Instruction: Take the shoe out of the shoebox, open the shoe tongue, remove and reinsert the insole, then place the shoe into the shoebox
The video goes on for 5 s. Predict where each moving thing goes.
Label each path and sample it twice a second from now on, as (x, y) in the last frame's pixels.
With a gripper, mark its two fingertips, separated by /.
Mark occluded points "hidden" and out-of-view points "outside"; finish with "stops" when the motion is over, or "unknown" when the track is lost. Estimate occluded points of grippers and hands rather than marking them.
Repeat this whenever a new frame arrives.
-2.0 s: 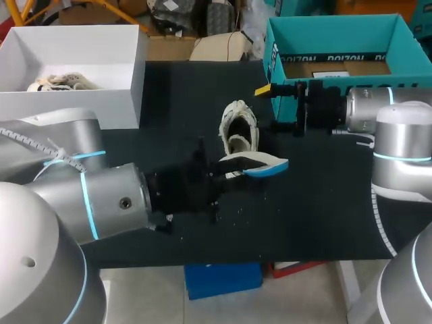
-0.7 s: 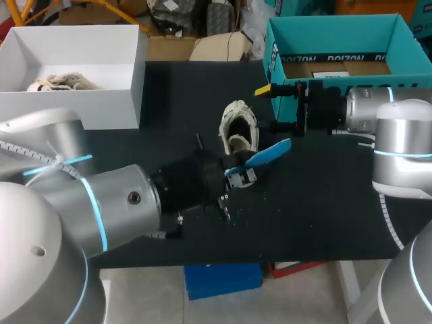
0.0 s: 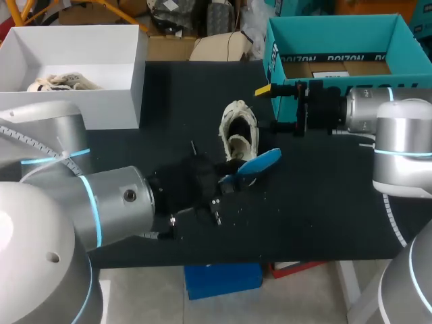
white and blue insole: (250, 166) (260, 163) (257, 159) (249, 151) (240, 131) (234, 113) (223, 100) (208, 100) (199, 99) (203, 93) (208, 86)
robot's left gripper: (256, 167)/(257, 170) (262, 164)/(263, 168) (258, 157)/(259, 161) (251, 155)/(252, 158) (247, 121)/(249, 124) (243, 102)/(244, 104) (228, 77)/(230, 78) (208, 81)/(210, 82) (199, 80)/(202, 80) (202, 70)/(204, 70) (201, 55)/(203, 54)

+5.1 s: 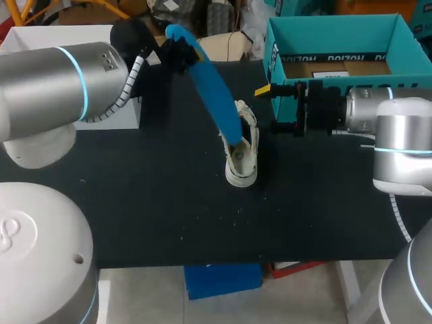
white and blue insole: (209, 85) (201, 97) (199, 99) (198, 108) (197, 113) (200, 121) (197, 124) (194, 125) (193, 130) (198, 124) (201, 124)
robot's left gripper: (200, 56)/(202, 54) (197, 70)/(199, 69) (193, 73)/(195, 72) (194, 79)/(195, 78) (195, 88)/(197, 88) (208, 99)/(210, 100) (198, 98)/(200, 98) (192, 95)/(194, 94) (187, 102)/(189, 100) (186, 94)/(188, 92) (193, 93)/(195, 91)

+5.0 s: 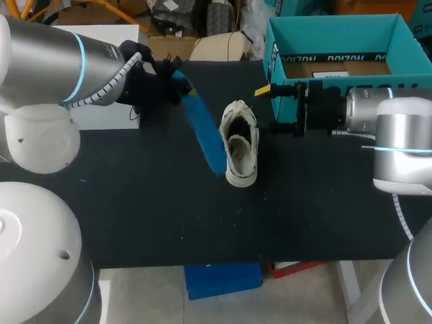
white and blue insole: (201, 124) (186, 135) (168, 139) (163, 131) (166, 129) (169, 127) (175, 136) (182, 148) (187, 161) (192, 166) (196, 160)
robot's left gripper: (193, 93)/(195, 91) (190, 105)/(192, 104) (193, 118)/(195, 117) (195, 117)/(197, 117) (198, 110)/(200, 110) (197, 112)/(199, 112) (207, 122)/(209, 122) (209, 130)/(211, 131) (213, 150)/(214, 152) stops

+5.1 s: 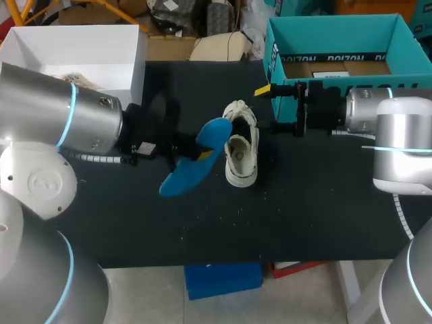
white and blue insole: (196, 159) (201, 164) (206, 164) (211, 163) (215, 163) (216, 165) (221, 165) (223, 154) (237, 127) (240, 124) (242, 124)
robot's left gripper: (212, 151)/(212, 153) (211, 157)/(212, 160) (221, 166)/(221, 169) (220, 174)/(220, 177) (220, 175)/(220, 178) (223, 182)/(223, 184) (225, 188)/(225, 190) (228, 174)/(228, 175) (242, 143)/(241, 145) (247, 141)/(247, 143) (247, 141)/(247, 142)

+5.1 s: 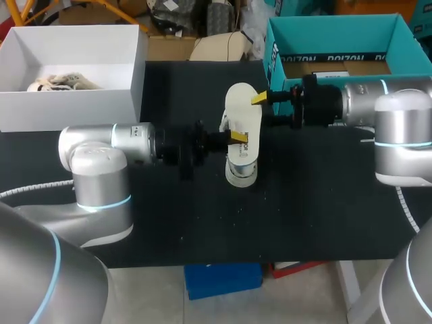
robot's left gripper: (247, 141)/(247, 142) (247, 141)/(247, 142) (247, 141)/(247, 142) (246, 141)/(246, 142) (233, 135)/(228, 146) (216, 130)/(197, 148) (220, 134)/(191, 142) (247, 133)/(211, 143) (263, 136)/(225, 145) (266, 133)/(229, 142) (261, 121)/(224, 126)
robot's right gripper: (251, 101)/(252, 118) (251, 105)/(252, 114) (247, 111)/(249, 119) (243, 117)/(243, 118) stops

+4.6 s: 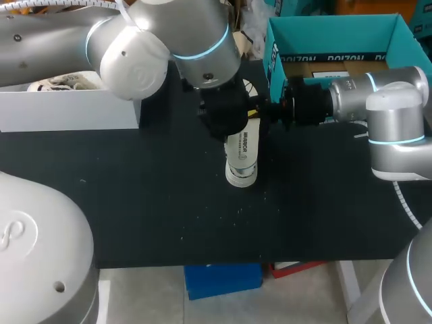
robot's left gripper: (267, 132)/(229, 140) (259, 116)/(222, 122) (251, 93)/(215, 96) (248, 84)/(213, 87) (252, 87)/(217, 89) (252, 115)/(215, 117) (250, 121)/(215, 129) (239, 117)/(212, 135) (233, 116)/(216, 140) (230, 115)/(218, 137) (237, 121)/(231, 143)

